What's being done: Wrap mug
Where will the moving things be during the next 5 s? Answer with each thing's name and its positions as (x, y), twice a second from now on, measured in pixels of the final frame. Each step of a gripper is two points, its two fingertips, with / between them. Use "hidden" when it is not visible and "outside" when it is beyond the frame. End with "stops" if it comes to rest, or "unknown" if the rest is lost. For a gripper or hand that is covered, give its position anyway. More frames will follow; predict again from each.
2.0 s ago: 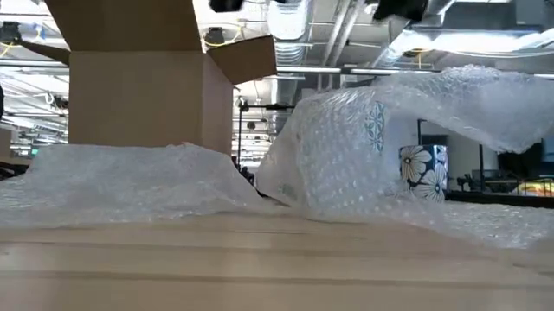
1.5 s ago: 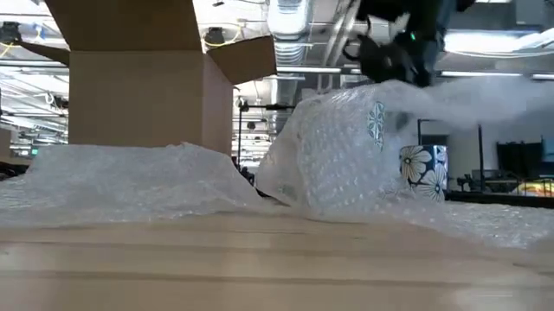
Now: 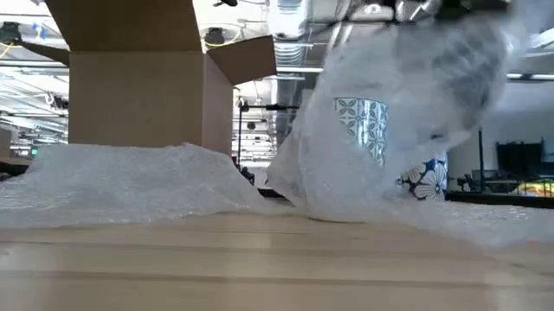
bubble wrap sheet: (398, 138) (405, 168) (405, 167) (397, 164) (396, 166) (396, 166) (403, 163) (396, 166) (400, 165) (404, 165) (406, 166)
green patterned mug: (343, 157) (347, 159) (349, 159) (354, 160) (355, 160) (355, 160) (355, 160) (355, 160) (360, 160) (364, 159) (368, 159)
left gripper: outside (239, 16)/(251, 0) (239, 66)/(269, 0) (231, 74)/(264, 6) (238, 86)/(276, 29) (252, 126)/(303, 76) (288, 114)/(315, 83) (265, 99)/(272, 92) outside outside outside
right gripper: (457, 125)/(467, 121) (474, 123)/(480, 121) (474, 168)/(482, 166) (463, 134)/(472, 132) (451, 111)/(461, 110) (454, 107)/(462, 105) (446, 102)/(454, 102) (447, 119)/(459, 119) (451, 104)/(463, 104) (455, 90)/(468, 88) (444, 79)/(461, 77)

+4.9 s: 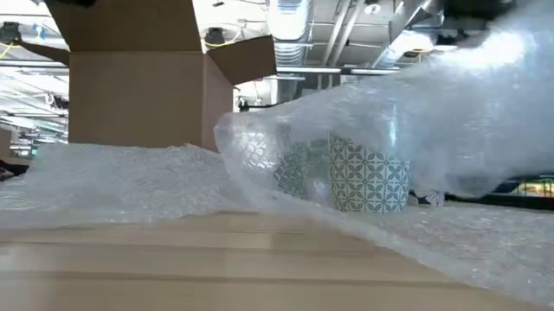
bubble wrap sheet: (407, 164) (404, 173) (403, 168) (400, 160) (397, 157) (398, 158) (398, 159) (397, 160) (396, 162) stops
right gripper: (459, 78)/(472, 76) (385, 85)/(416, 80) (356, 105)/(378, 101) (355, 132)/(365, 130) (351, 130)/(362, 129) (360, 97)/(373, 96) (366, 110)/(378, 107) (359, 115)/(371, 112) (351, 97)/(363, 95) (343, 79)/(355, 78) (348, 122)/(360, 119)

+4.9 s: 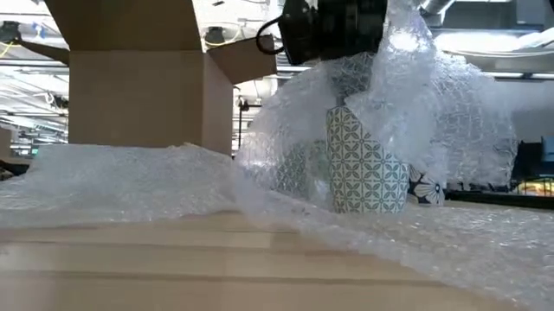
green patterned mug: (366, 159) (371, 159) stops
right gripper: (343, 117)/(355, 114) (370, 143)/(381, 140) (357, 104)/(367, 102) (358, 101)/(369, 100) (360, 99)/(372, 97) (362, 97)/(374, 95) outside outside (394, 111)/(405, 109) (385, 137)/(396, 135) (359, 94)/(371, 92)

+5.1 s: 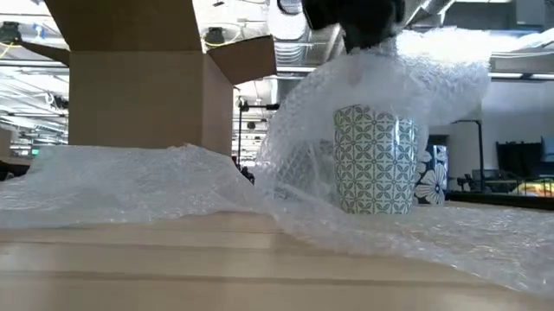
bubble wrap sheet: (391, 166) (391, 168) (384, 171) (382, 171) (380, 173) (377, 183) (377, 197) stops
right gripper: (353, 81)/(365, 79) (374, 78)/(386, 76) (372, 131)/(383, 130) (359, 87)/(370, 85) (361, 58)/(376, 58) (374, 116)/(384, 115) (377, 128)/(388, 126) (365, 84)/(378, 82) (377, 108)/(387, 105) (379, 133)/(389, 131) (403, 139)/(412, 137)

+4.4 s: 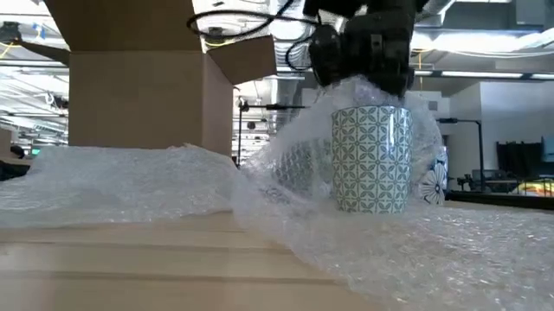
left gripper: outside outside outside outside outside (225, 20)/(230, 14) (228, 39)/(234, 32) (240, 35)/(246, 28) (243, 33)/(248, 25) (237, 33)/(243, 26) (223, 35)/(228, 27)
right gripper: (374, 131)/(384, 130) (398, 138)/(407, 136) (422, 144)/(430, 142) (447, 150)/(453, 149) (421, 120)/(450, 115) (397, 98)/(441, 94) (392, 97)/(429, 96) (399, 119)/(422, 116) (380, 111)/(397, 108) (354, 78)/(372, 75) (350, 95)/(367, 93)

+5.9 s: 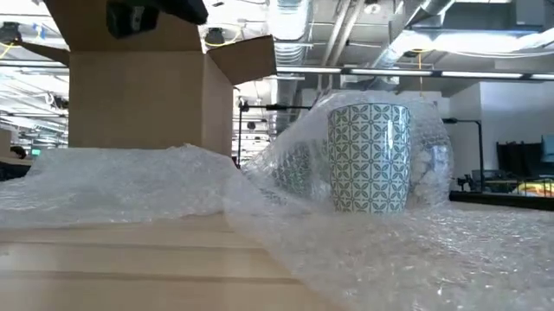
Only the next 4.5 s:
bubble wrap sheet: (377, 203) (377, 203) (378, 203) (380, 202) (383, 184) (376, 117) (374, 120) (373, 134) (372, 148) (374, 150)
green patterned mug: (368, 158) (368, 158) (368, 158) (369, 158) (374, 159) (374, 159) (374, 159) (376, 159) stops
left gripper: (201, 24)/(208, 16) outside outside outside outside outside outside outside (276, 37)/(283, 30) (275, 66)/(282, 61)
right gripper: outside outside outside outside outside outside (386, 27)/(425, 48) (386, 60)/(413, 72) (386, 94)/(401, 96) (387, 86)/(396, 83)

